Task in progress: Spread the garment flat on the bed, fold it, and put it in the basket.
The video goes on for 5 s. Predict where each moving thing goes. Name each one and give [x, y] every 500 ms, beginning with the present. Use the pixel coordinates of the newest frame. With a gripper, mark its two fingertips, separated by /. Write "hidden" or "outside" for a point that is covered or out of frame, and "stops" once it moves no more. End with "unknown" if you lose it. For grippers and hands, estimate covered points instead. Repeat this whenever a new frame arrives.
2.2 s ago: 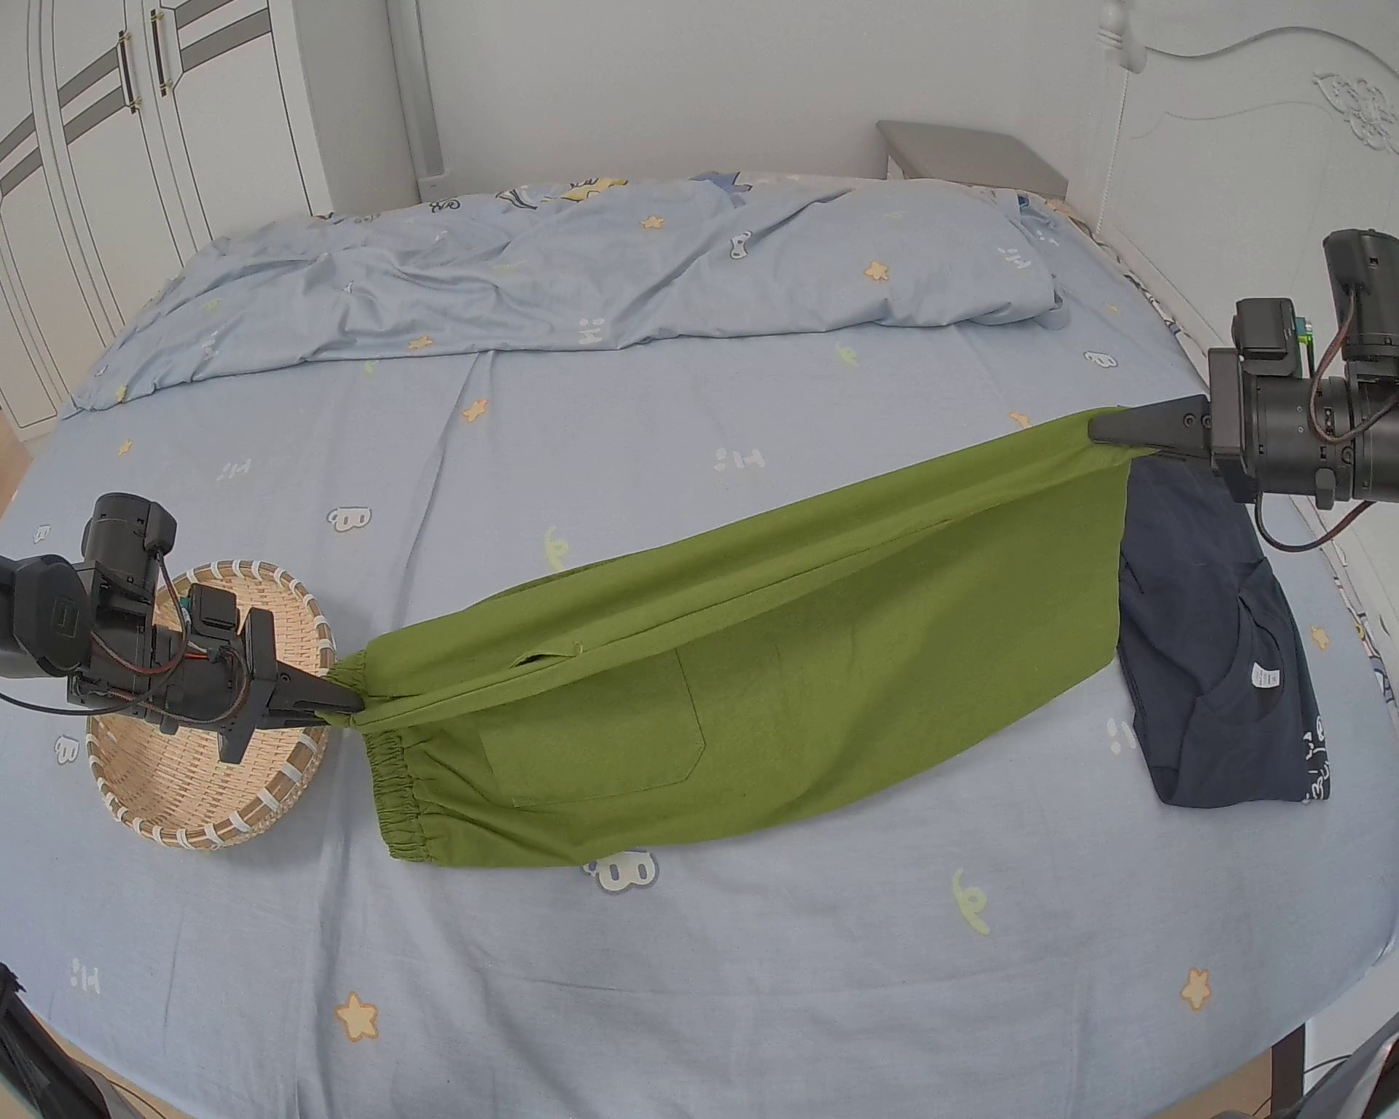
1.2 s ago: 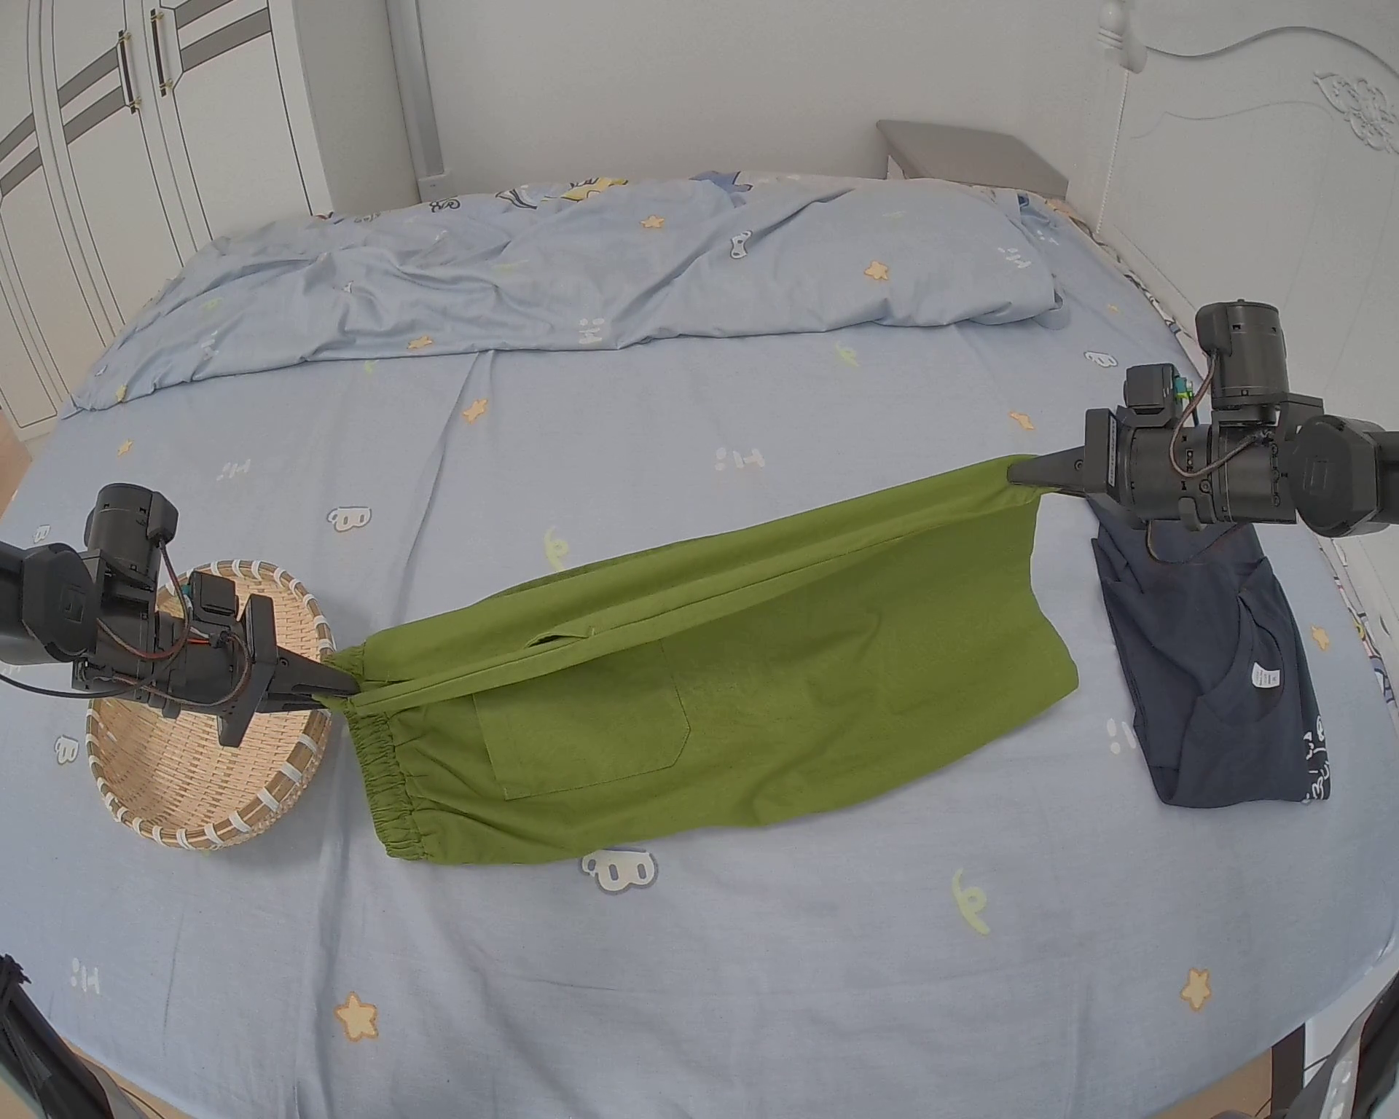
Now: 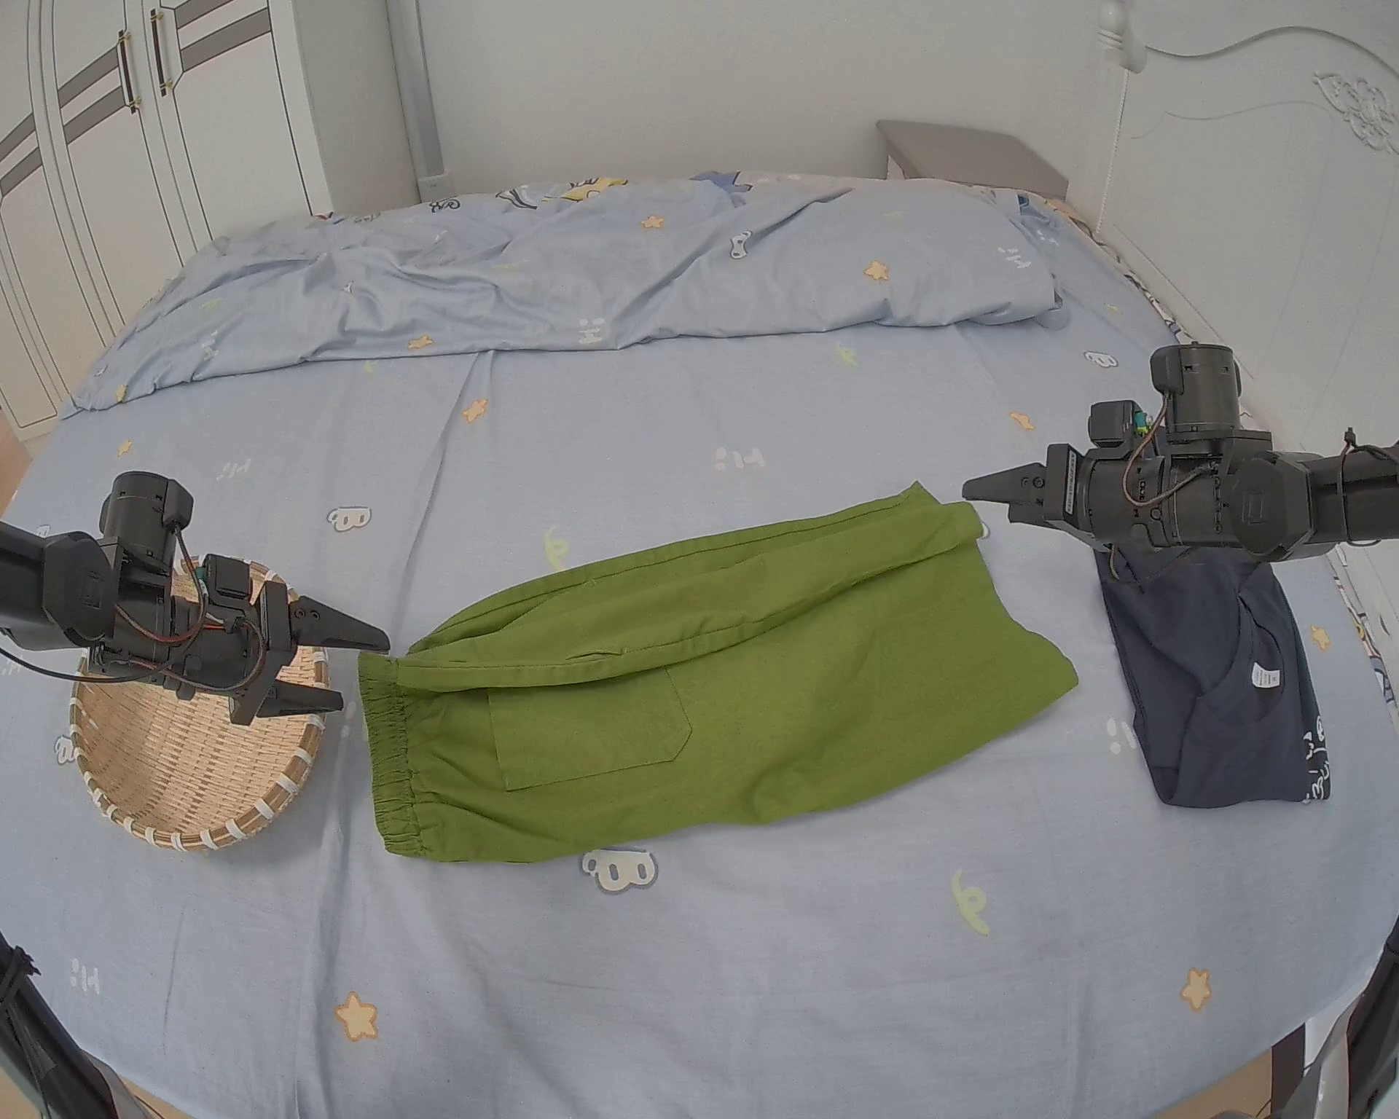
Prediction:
robot's left gripper: [334, 692]/[377, 637] [352, 699]/[403, 637] [455, 737]/[520, 690] [511, 687]/[580, 638] [496, 581]/[556, 512] [480, 600]/[541, 526] [425, 705]/[480, 646] [364, 759]/[417, 714] [393, 767]/[449, 730] [419, 766]/[463, 721] [446, 739]/[451, 732]
robot's right gripper: [962, 492]/[1007, 512] [956, 546]/[1017, 571] [979, 570]/[1036, 597] [1003, 549]/[1059, 577] [1042, 514]/[1095, 546] [1086, 468]/[1132, 505] [1086, 456]/[1129, 494] [1055, 475]/[1097, 510] [1045, 482]/[1086, 516] stops

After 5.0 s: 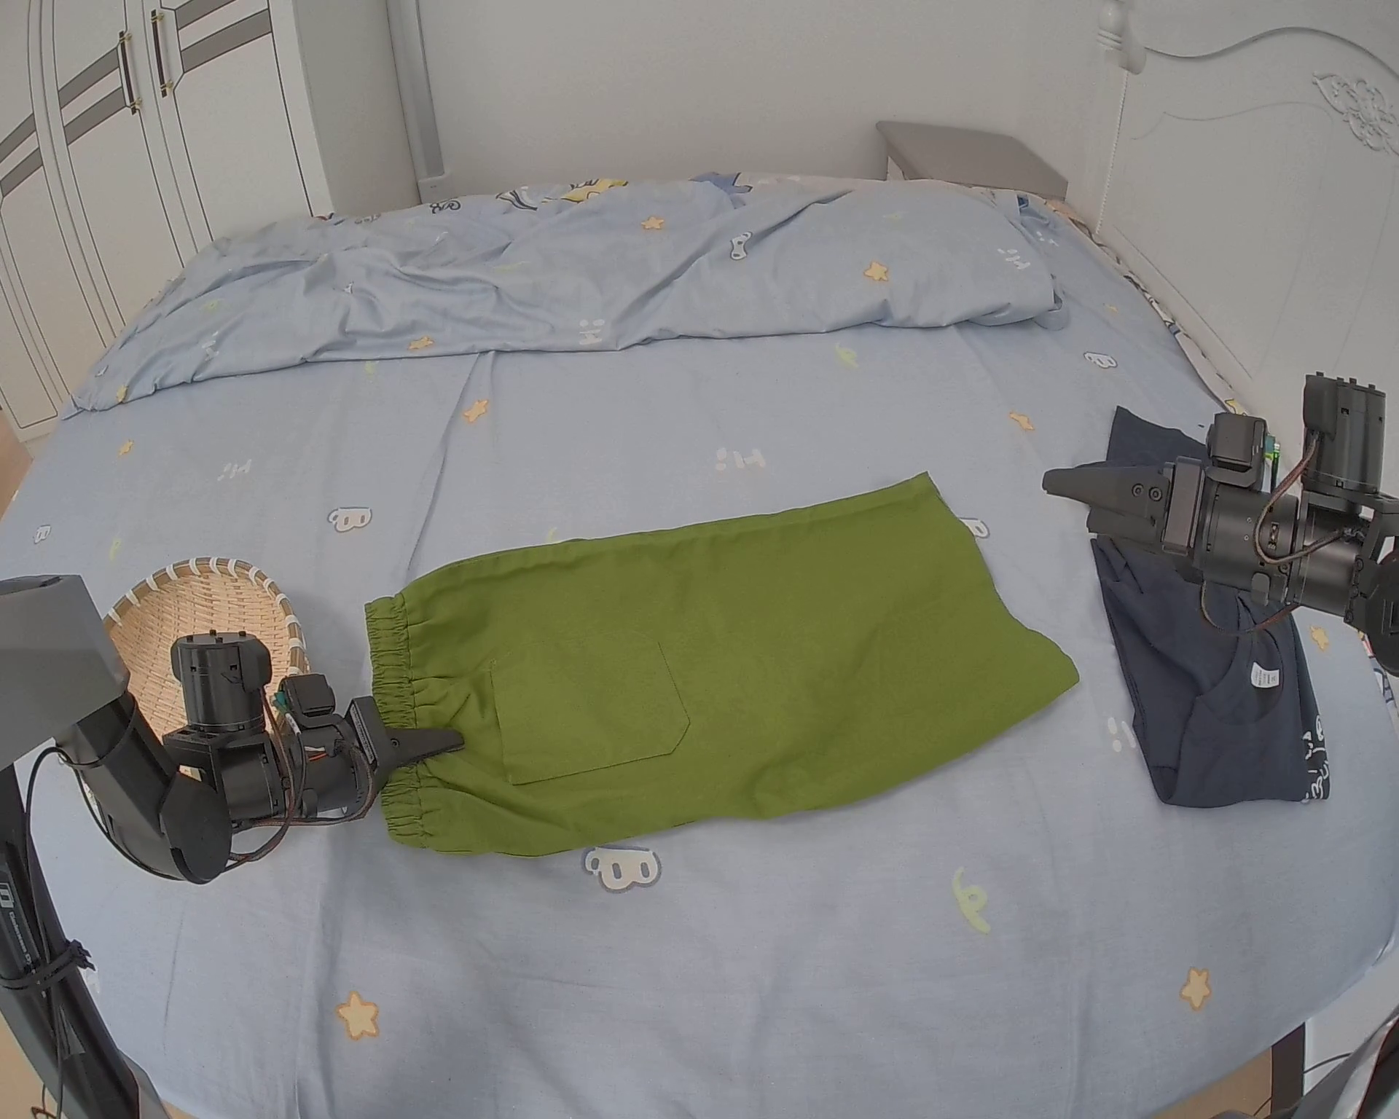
green shorts: [706, 671] [704, 670] [701, 669] [700, 671] [704, 680] [707, 689] [721, 765] [716, 832] [693, 864] [670, 896] [636, 898]
robot's left gripper: [446, 739]/[451, 732] [437, 731]/[443, 721] [434, 718]/[440, 709] [435, 718]/[441, 708] [434, 716]/[441, 707] [431, 726]/[437, 716] [417, 805]/[425, 797] [395, 915]/[404, 910] [355, 913]/[363, 908] [322, 872]/[331, 868] [256, 803]/[267, 799]
robot's right gripper: [1040, 484]/[1082, 519] [1023, 558]/[1075, 592] [1002, 630]/[1046, 669] [977, 641]/[1017, 685] [989, 658]/[993, 663] [1006, 674]/[1010, 679] [1071, 762]/[1074, 767] [1101, 955]/[1104, 956] [1086, 990]/[1112, 986] [1135, 841]/[1167, 837] [1142, 730]/[1184, 718]

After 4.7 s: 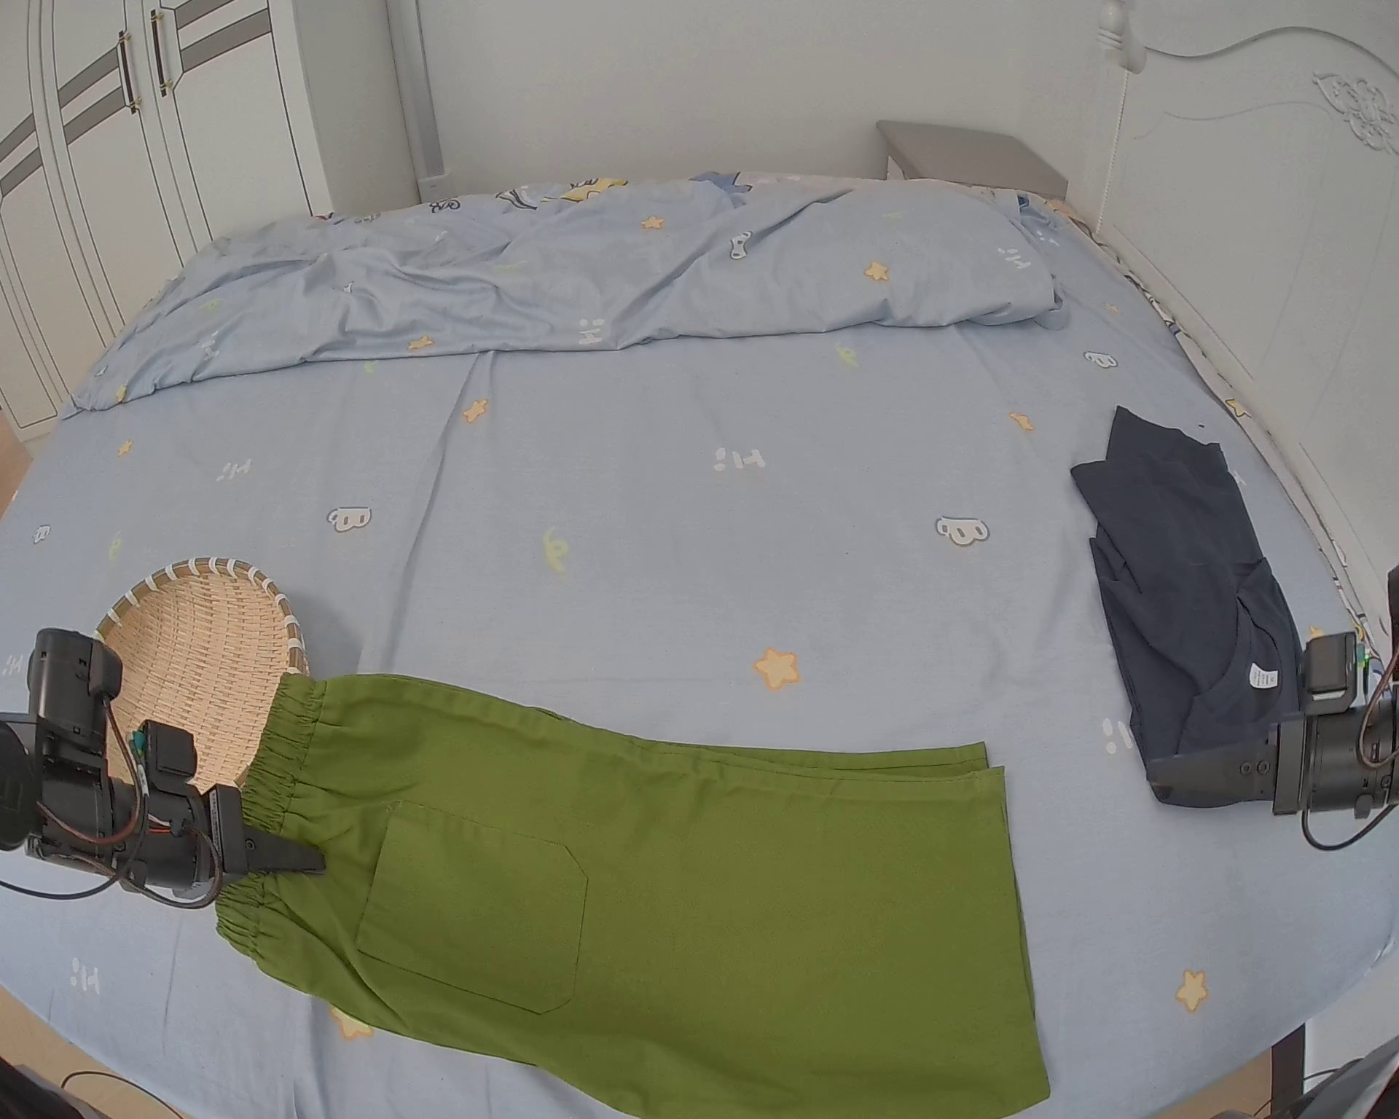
green shorts: [660, 909] [619, 890] [617, 881] [666, 892] [704, 908] [741, 924] [762, 926] [763, 925] [763, 925] [766, 924] [701, 892]
robot's left gripper: [303, 852]/[314, 848] [240, 780]/[252, 778] [303, 757]/[322, 761] [553, 833]/[580, 838] [675, 891]/[704, 899] [785, 903]/[826, 907] [861, 866]/[1047, 822] [584, 854]/[691, 830] [542, 914]/[622, 893] [650, 964]/[735, 945] [630, 913]/[638, 909]
robot's right gripper: [1146, 772]/[1182, 766] [1135, 738]/[1176, 720] [1141, 746]/[1181, 722] [1145, 742]/[1185, 718] [1143, 746]/[1183, 722] [1142, 746]/[1183, 723] [1145, 743]/[1185, 720] [1158, 735]/[1194, 711] stops

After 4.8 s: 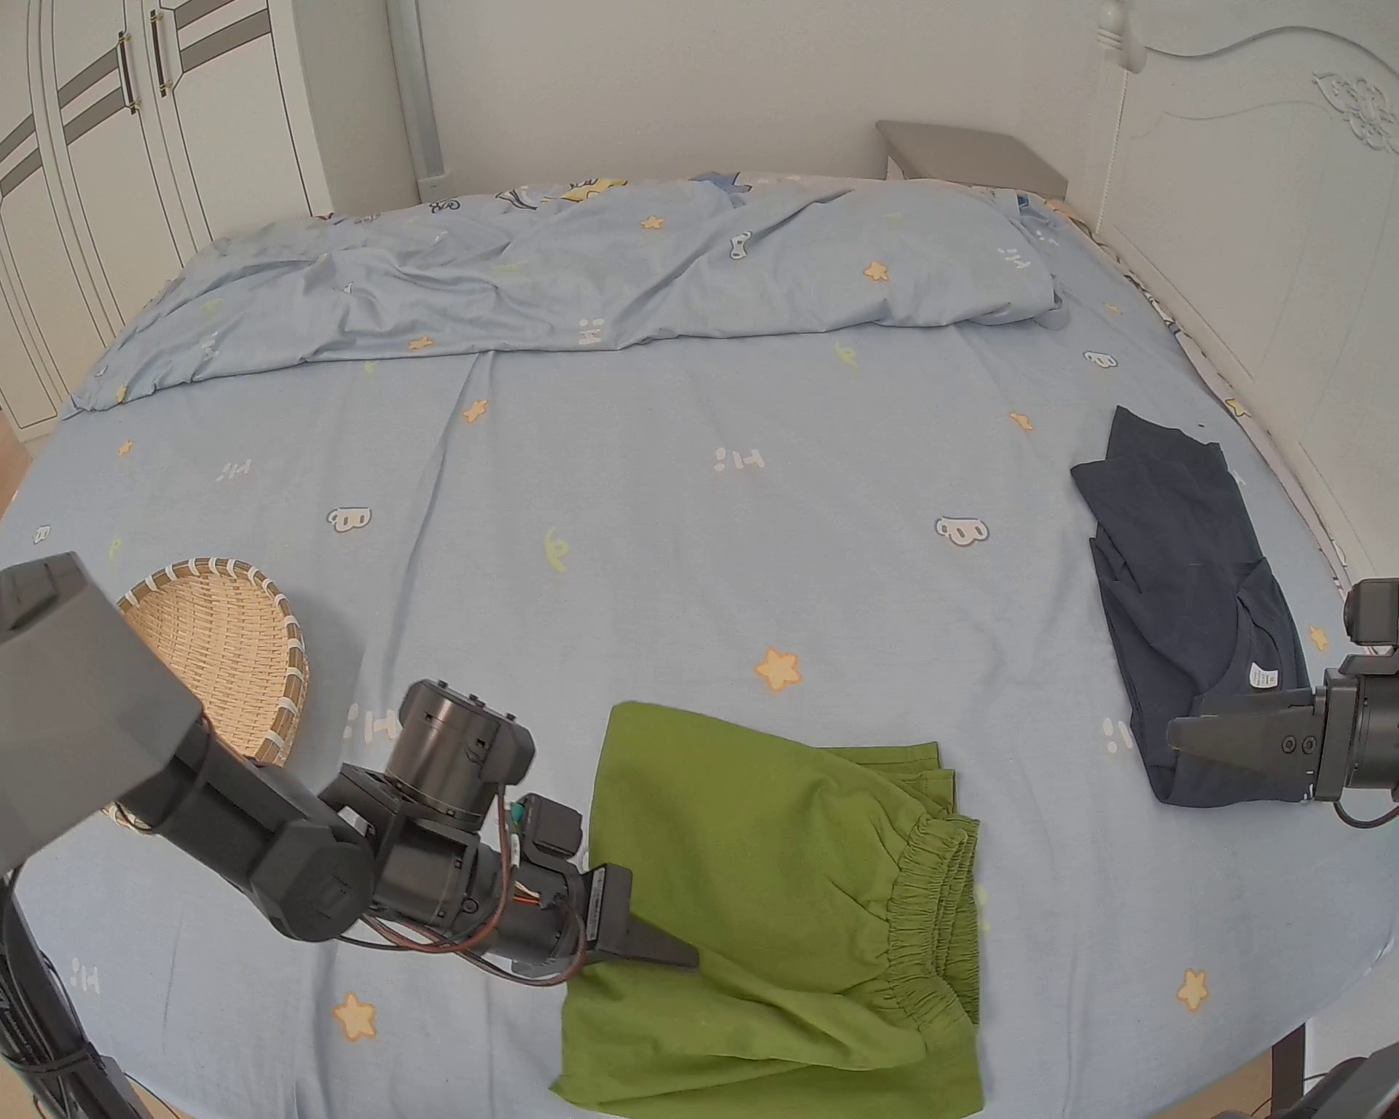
green shorts: [772, 922] [595, 847] [528, 818] [533, 819] [538, 820] [446, 696] [354, 573] [358, 682] stops
round wicker basket: [190, 697] [187, 696] [223, 702] [285, 713] [348, 723] stops
robot's left gripper: [680, 950]/[688, 948] [517, 869]/[525, 865] [431, 752]/[439, 747] [440, 765]/[448, 761] [505, 807]/[514, 807] [486, 633]/[495, 633] [305, 479]/[312, 475] [292, 700]/[298, 694] [326, 733]/[332, 727] [305, 771]/[372, 716] [202, 712]/[285, 640]
robot's right gripper: [1167, 733]/[1199, 707] [1167, 731]/[1199, 706] [1169, 729]/[1201, 704] [1170, 729]/[1202, 703] [1170, 730]/[1201, 704] [1171, 729]/[1202, 703] [1173, 729]/[1204, 702] [1178, 731]/[1207, 702] [1174, 738]/[1204, 706] [1175, 737]/[1205, 705] [1201, 752]/[1234, 708]

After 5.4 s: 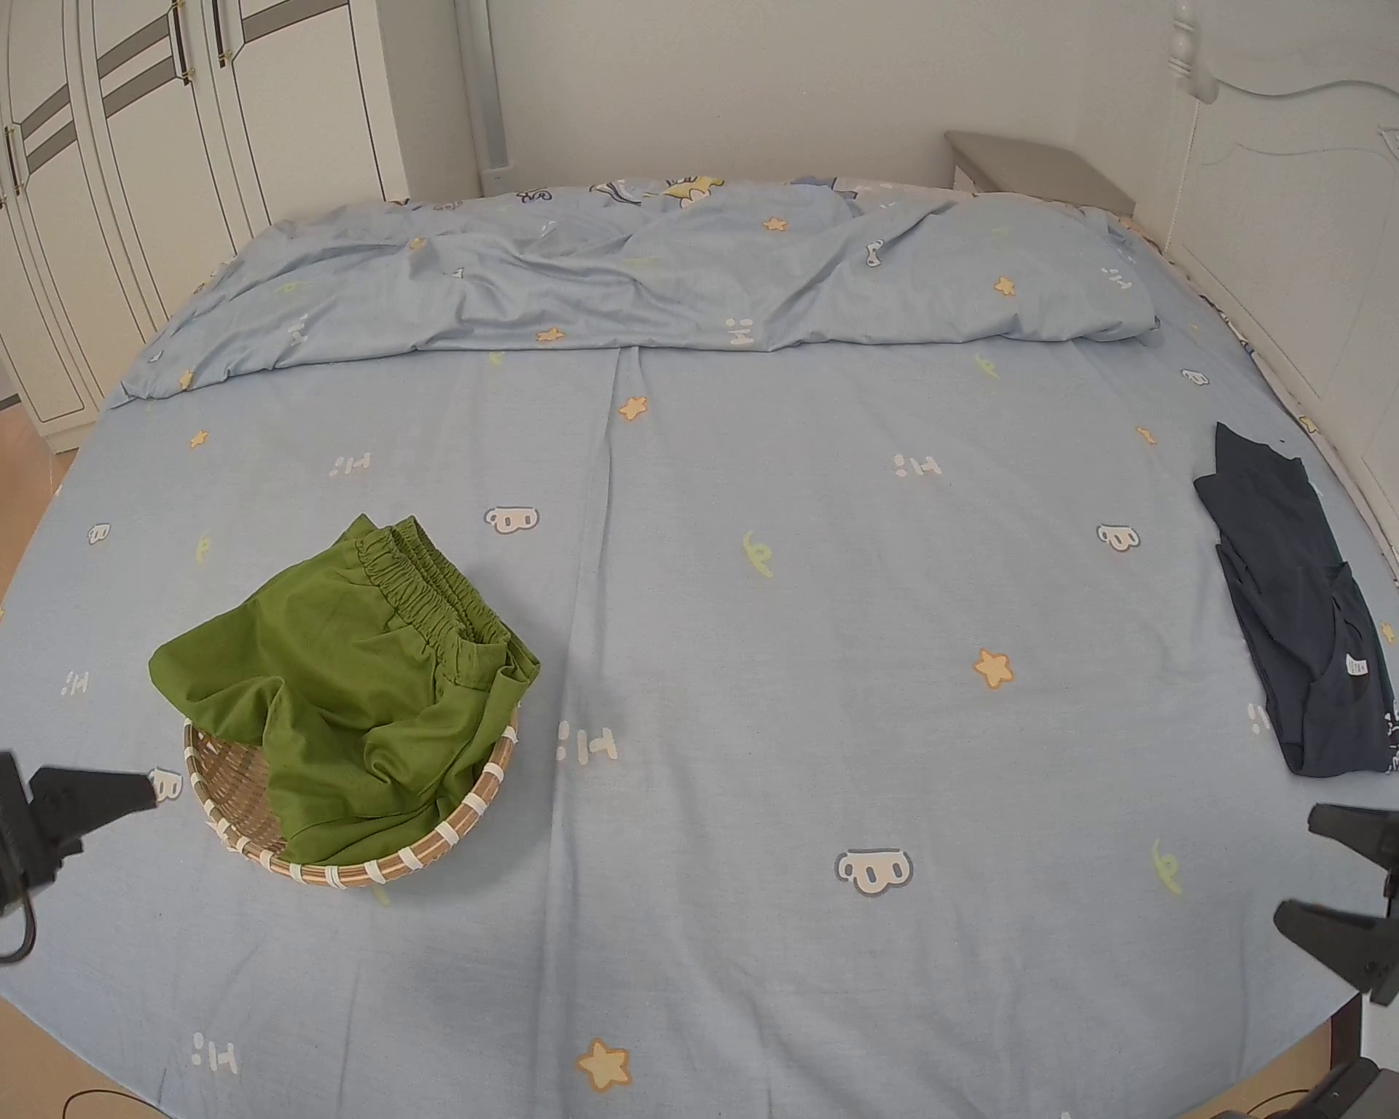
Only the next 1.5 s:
robot's left gripper: [74, 825]/[141, 775] [60, 976]/[105, 959] [53, 935]/[137, 975] [75, 939]/[185, 1014]
robot's right gripper: [1275, 912]/[1308, 816] [1291, 1013]/[1331, 907] [1294, 975]/[1365, 902] [1325, 929]/[1396, 882]

